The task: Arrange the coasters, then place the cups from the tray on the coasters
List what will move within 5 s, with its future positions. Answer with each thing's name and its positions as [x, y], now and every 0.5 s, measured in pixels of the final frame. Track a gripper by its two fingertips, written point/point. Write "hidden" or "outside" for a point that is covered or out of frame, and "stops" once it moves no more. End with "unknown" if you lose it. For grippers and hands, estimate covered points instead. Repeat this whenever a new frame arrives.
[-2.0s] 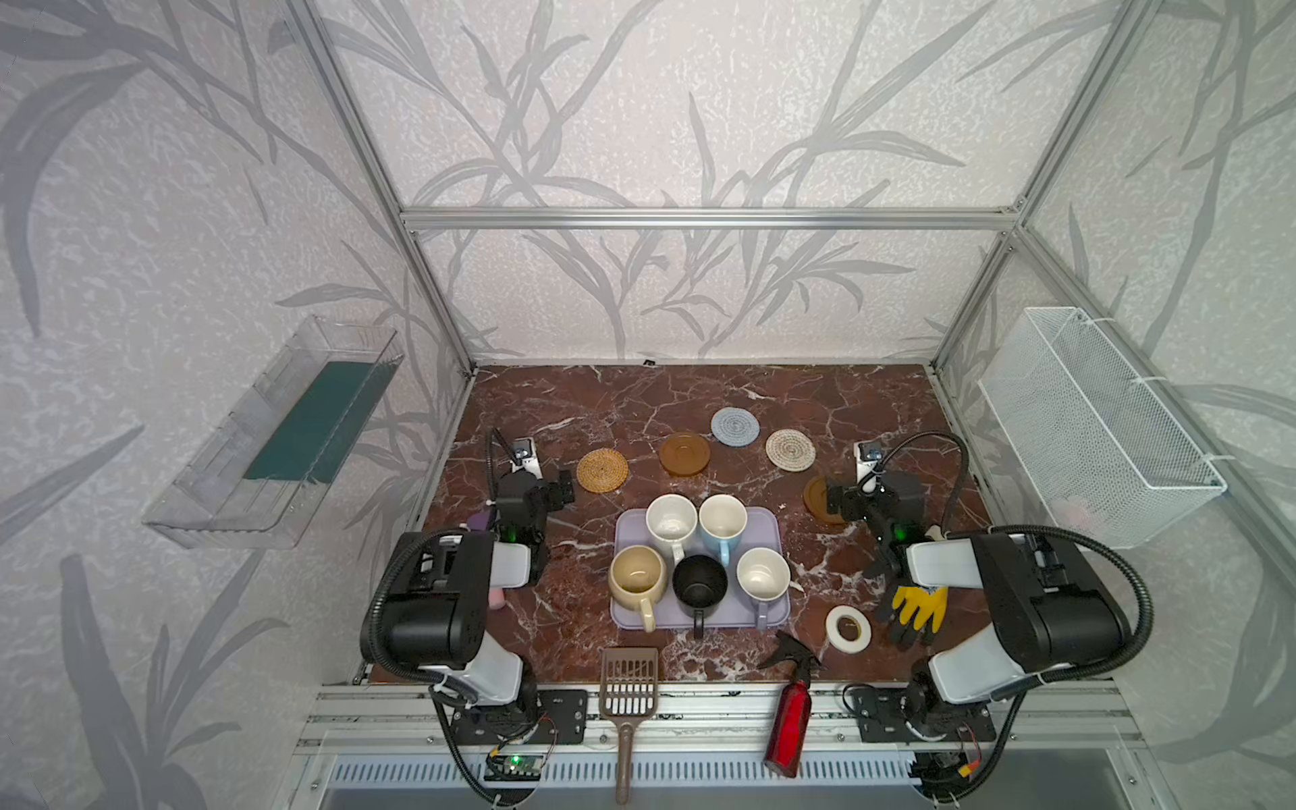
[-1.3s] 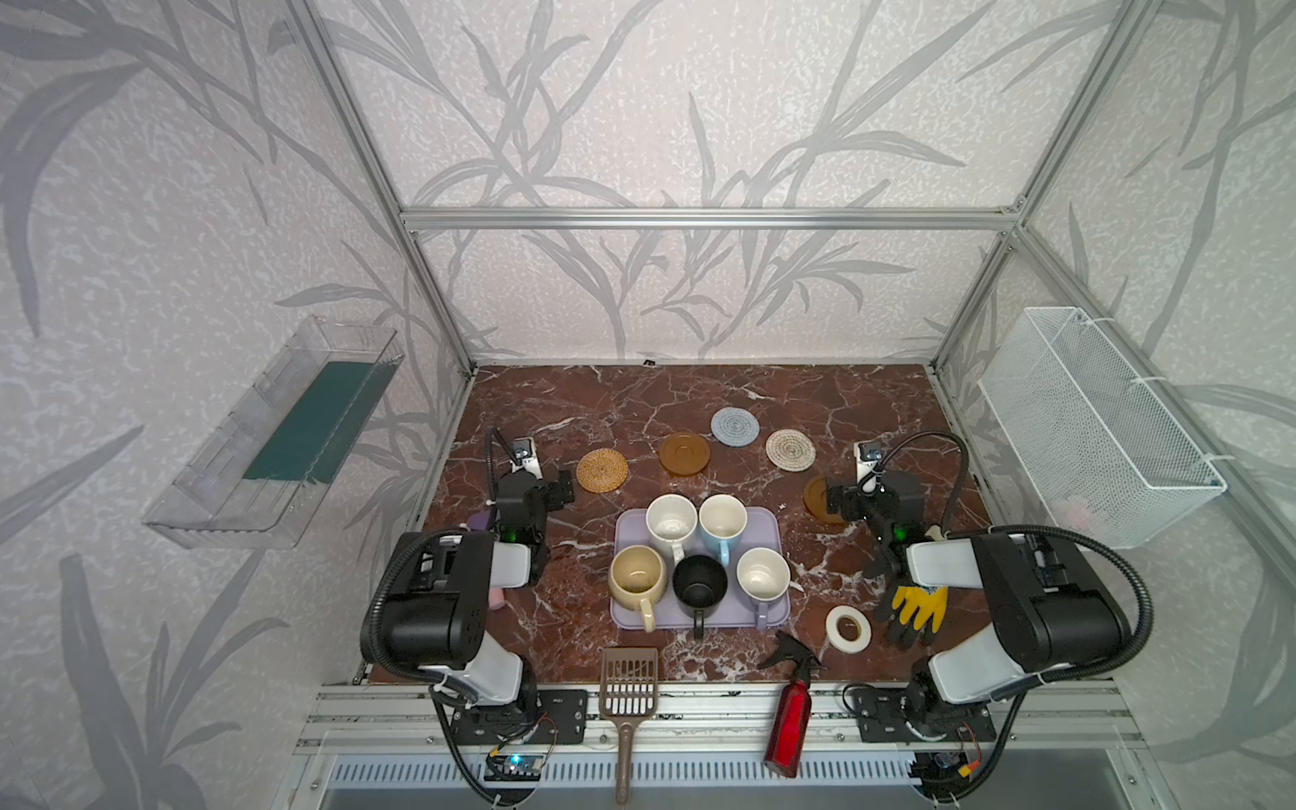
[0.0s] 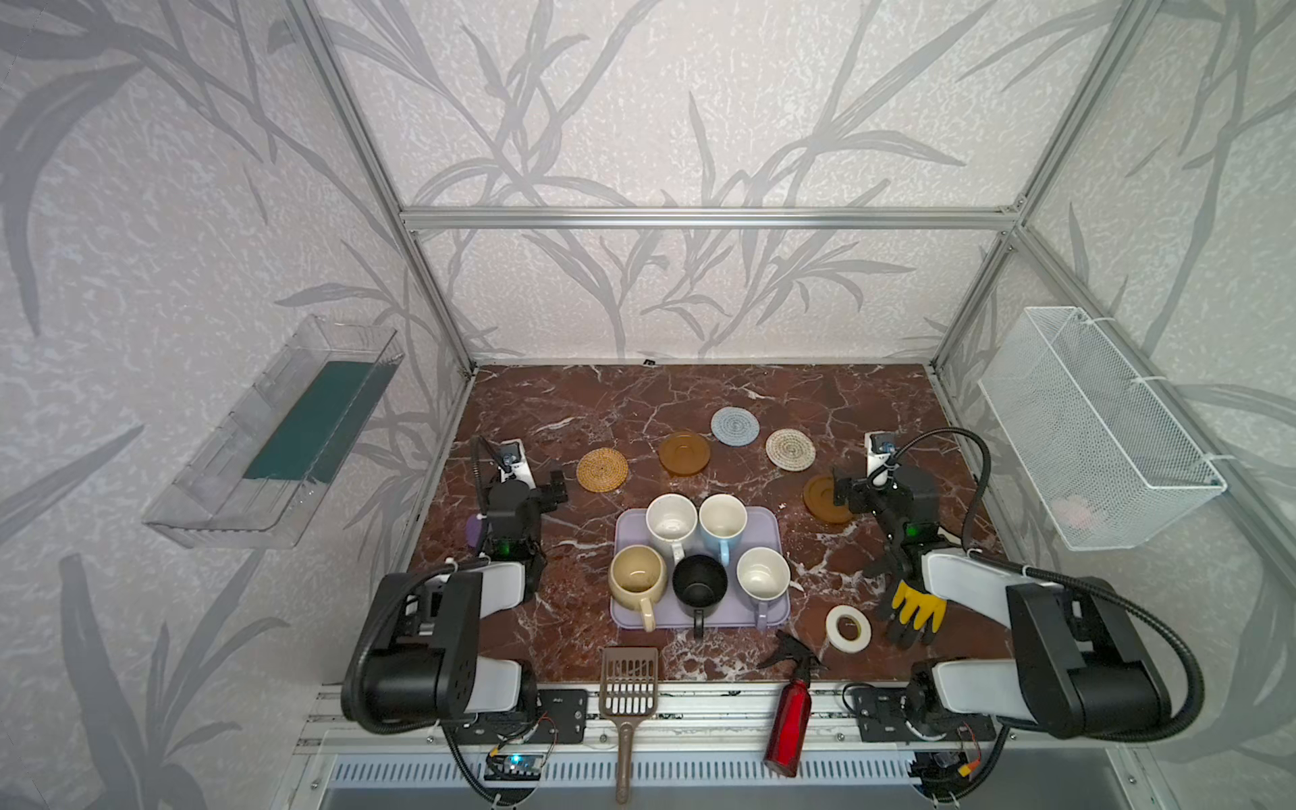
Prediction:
robot's left gripper: [500, 469]/[550, 461] [501, 436]/[548, 420] [553, 439]/[599, 423] [565, 463]/[611, 447] [570, 471]/[613, 458] [579, 479]/[614, 471] [569, 485]/[598, 478] [559, 485]/[588, 478] [553, 471]/[587, 460] [592, 440]/[639, 428] [642, 443]/[671, 437]
robot's right gripper: [836, 467]/[884, 461] [835, 449]/[882, 446] [809, 438]/[851, 432] [772, 451]/[812, 441] [758, 452]/[798, 442] [747, 459]/[786, 449] [746, 463]/[785, 453] [749, 463]/[788, 453] [752, 459]/[792, 449] [745, 456]/[786, 448] [723, 439]/[764, 433]

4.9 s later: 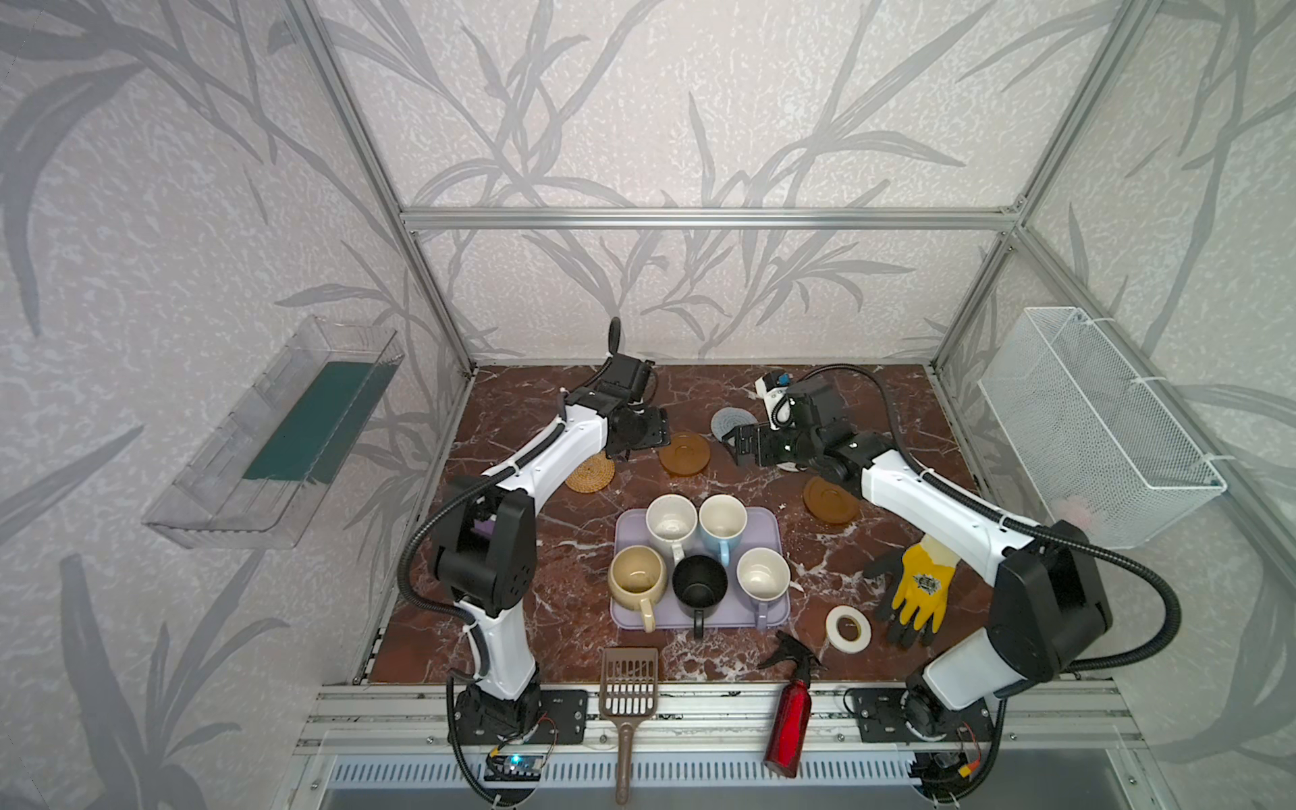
brown wooden coaster: [684, 454] [684, 454] [684, 454] [684, 454] [665, 460] [651, 465] stops
robot's left gripper: [634, 440]/[667, 433] [653, 449]/[681, 446] [656, 461]/[682, 461] [650, 462]/[669, 462] [630, 472]/[647, 471] [622, 480]/[640, 480] [607, 446]/[652, 436] [634, 420]/[676, 404] [655, 410]/[693, 394] stops

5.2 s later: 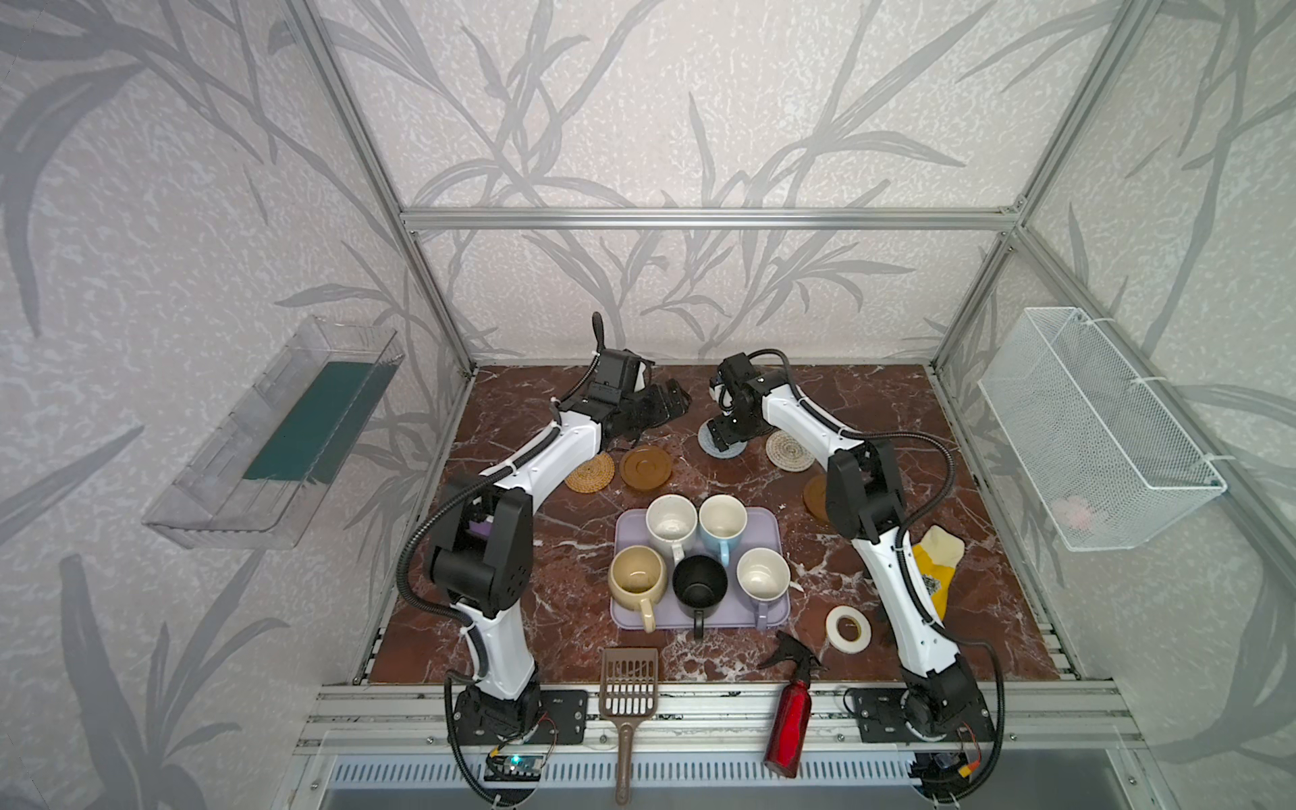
blue-grey coaster: [723, 437] [718, 458] stops
robot's left gripper: [654, 418]/[690, 399] [646, 414]/[683, 395] [644, 420]/[682, 400] [643, 420]/[681, 401] [645, 422]/[682, 403] [681, 422]/[720, 409] [702, 427]/[743, 419] stops
robot's right gripper: [714, 445]/[740, 434] [710, 467]/[736, 454] [709, 471]/[735, 458] [708, 474]/[736, 461] [710, 445]/[747, 429] [758, 440]/[802, 432] [775, 434]/[817, 432] [776, 439]/[814, 436] [777, 445]/[809, 442] [778, 449]/[810, 445] [771, 455]/[801, 450]

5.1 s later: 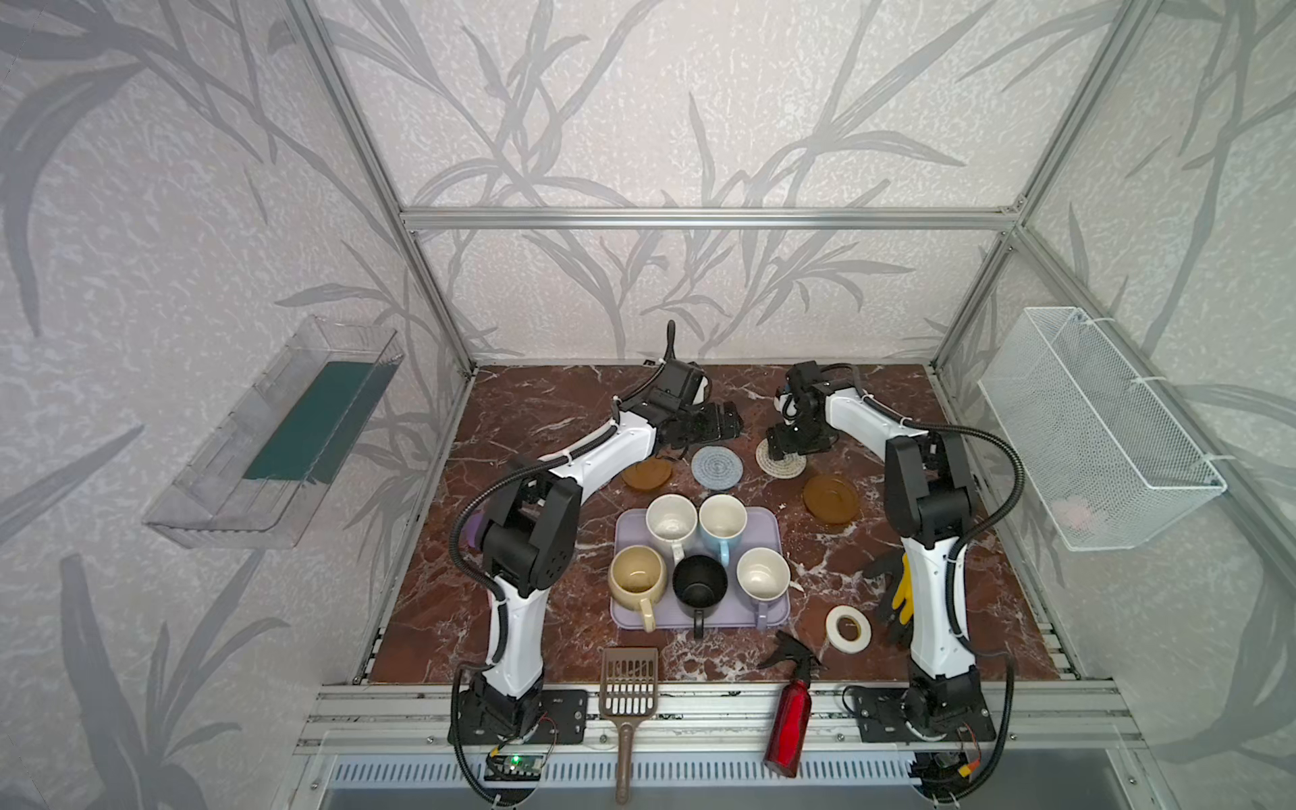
robot's left gripper: [703, 431]/[744, 424] [699, 432]/[740, 425] [698, 430]/[739, 423] [695, 426]/[737, 419] [700, 420]/[743, 414] [714, 448]/[761, 448] [736, 454]/[784, 457] [745, 448]/[793, 452] [746, 447]/[794, 453] [743, 451]/[791, 458] [740, 455]/[787, 462]
robot's right gripper: [768, 457]/[798, 451] [762, 468]/[792, 461] [761, 469]/[793, 462] [762, 446]/[800, 437] [802, 458]/[851, 451] [811, 480]/[859, 483] [829, 497]/[866, 504] [835, 490]/[861, 494] [837, 498]/[858, 500] [843, 494]/[862, 495] [841, 481]/[859, 482]

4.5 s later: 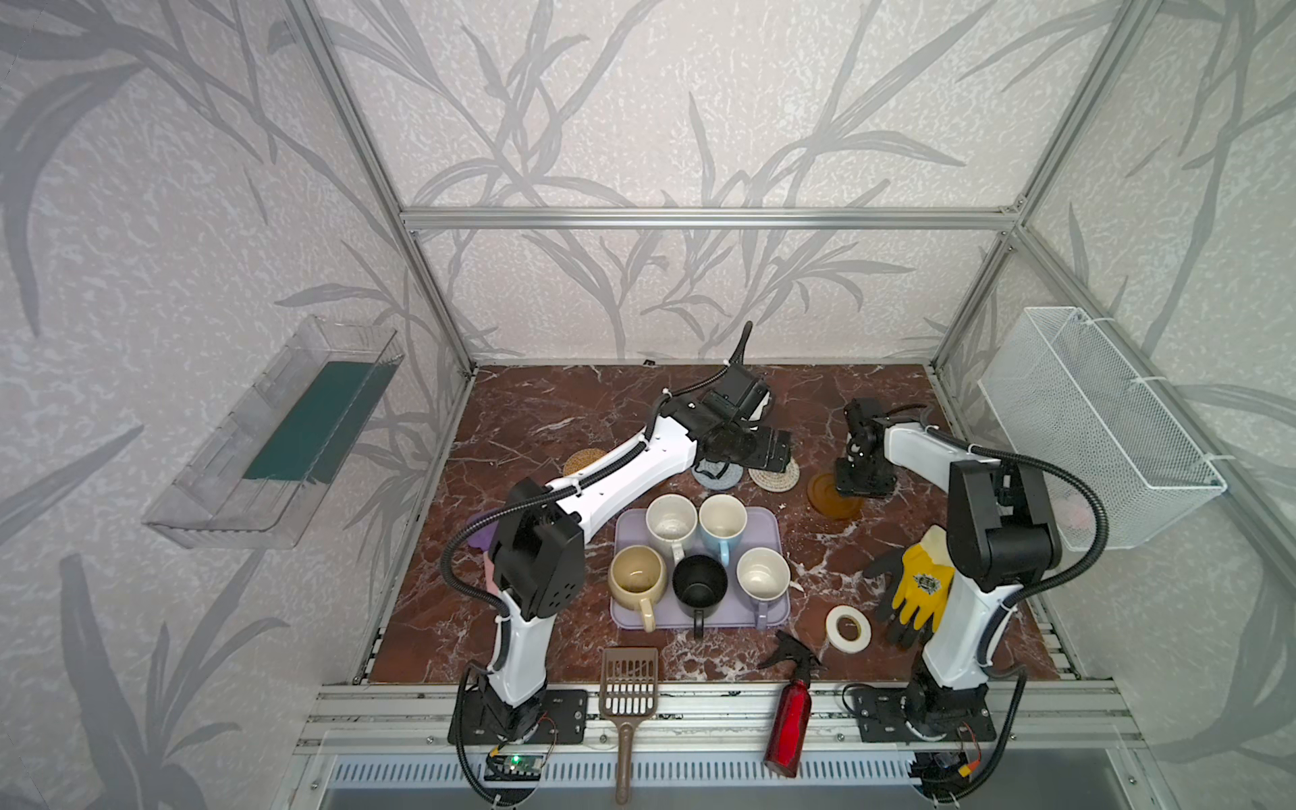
robot's left gripper: [743, 452]/[790, 459] [740, 455]/[787, 462] [739, 454]/[786, 461] [738, 455]/[786, 462] [737, 454]/[785, 461] [734, 452]/[782, 458] [704, 454]/[753, 459] [662, 498]/[700, 498] [659, 529]/[685, 527] [665, 540]/[683, 539] [669, 545]/[684, 544]
robot's right gripper: [844, 493]/[862, 494] [841, 481]/[859, 482] [839, 476]/[857, 476] [839, 475]/[856, 476] [837, 474]/[856, 475] [833, 470]/[858, 472] [828, 440]/[875, 446] [791, 470]/[831, 466] [767, 506]/[804, 490] [762, 522]/[798, 499] [756, 530]/[790, 505]

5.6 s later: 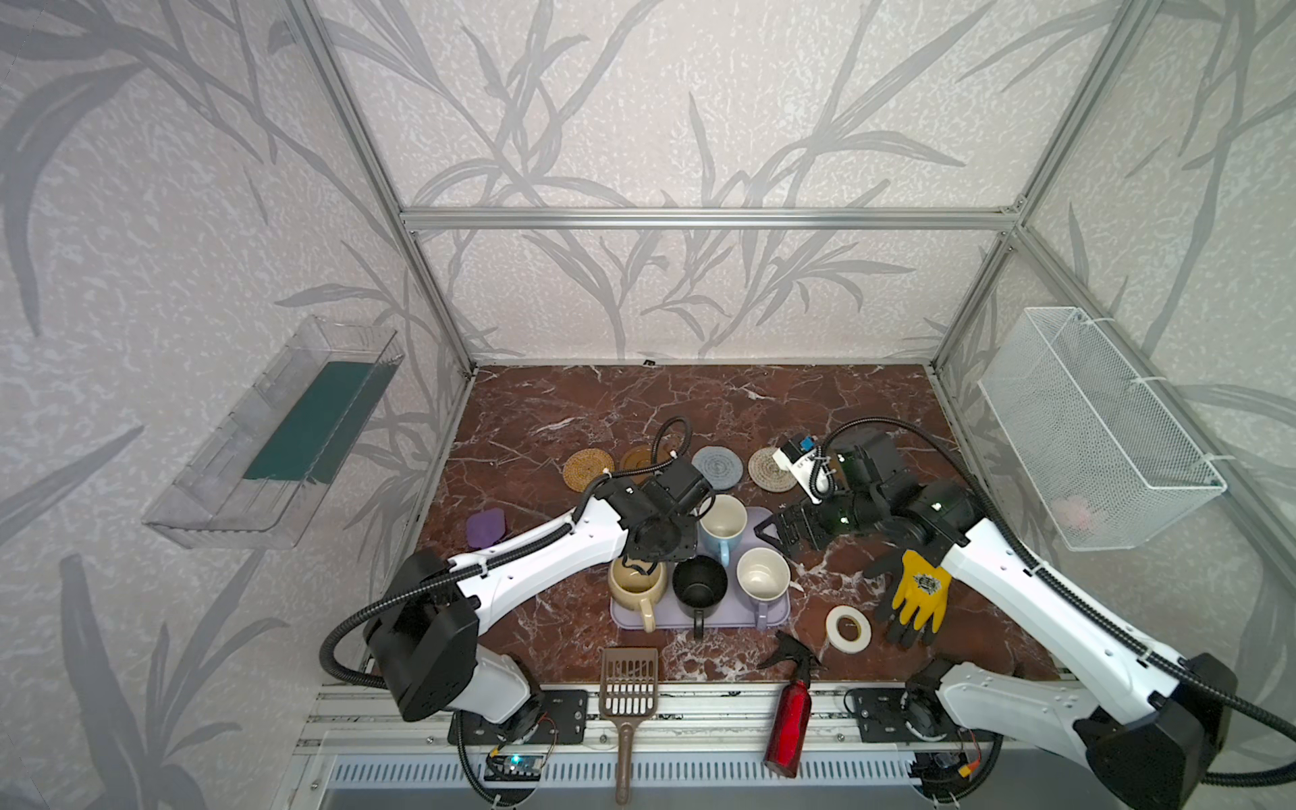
robot's left gripper: [671, 548]/[685, 548] [672, 550]/[685, 550] [669, 551]/[681, 551] [672, 550]/[684, 550] [672, 551]/[680, 552] [670, 547]/[678, 547] [659, 542]/[668, 542] [636, 517]/[645, 516] [602, 493]/[611, 492] [590, 475]/[598, 475] [587, 466]/[595, 467]
robot's right gripper: [756, 532]/[790, 506] [756, 534]/[790, 509] [758, 532]/[794, 507] [755, 530]/[791, 506] [754, 530]/[790, 506] [754, 529]/[789, 505] [749, 529]/[783, 505] [718, 526]/[752, 499] [678, 493]/[717, 473] [651, 476]/[691, 459] [635, 480]/[673, 464]

